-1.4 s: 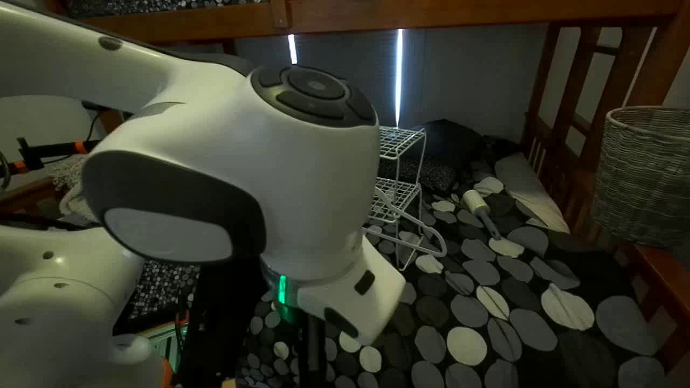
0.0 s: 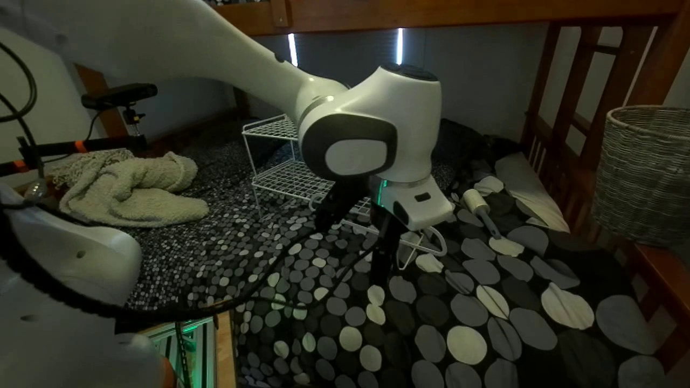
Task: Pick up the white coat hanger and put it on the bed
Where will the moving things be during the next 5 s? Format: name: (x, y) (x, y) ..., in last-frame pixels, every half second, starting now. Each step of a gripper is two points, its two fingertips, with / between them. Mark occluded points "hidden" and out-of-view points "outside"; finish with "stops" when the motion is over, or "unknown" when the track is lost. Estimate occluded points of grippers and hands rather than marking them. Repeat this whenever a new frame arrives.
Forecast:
gripper: (381, 286)/(392, 251) (400, 261)/(410, 233) (403, 244)/(414, 219) (403, 243)/(414, 219) (405, 243)/(418, 220) (412, 238)/(425, 215) (416, 235)/(426, 216) (418, 232)/(421, 225) (422, 226)/(423, 225) stops

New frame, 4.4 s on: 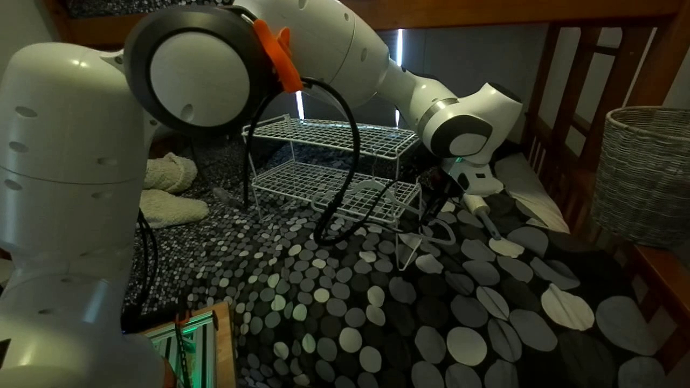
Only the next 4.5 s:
white coat hanger: (383, 213) (383, 213) (376, 217) (371, 218) (365, 219) (361, 221) (357, 224) (358, 224) (364, 219) (376, 216)
gripper: (423, 224)/(424, 224) (423, 224)/(424, 224) (413, 232)/(414, 232) (408, 233)/(408, 232) (402, 237)/(403, 236) (391, 244)/(392, 243) (387, 245)/(387, 244) (381, 245)/(382, 244) (397, 241)/(398, 240) (407, 233)/(408, 233)

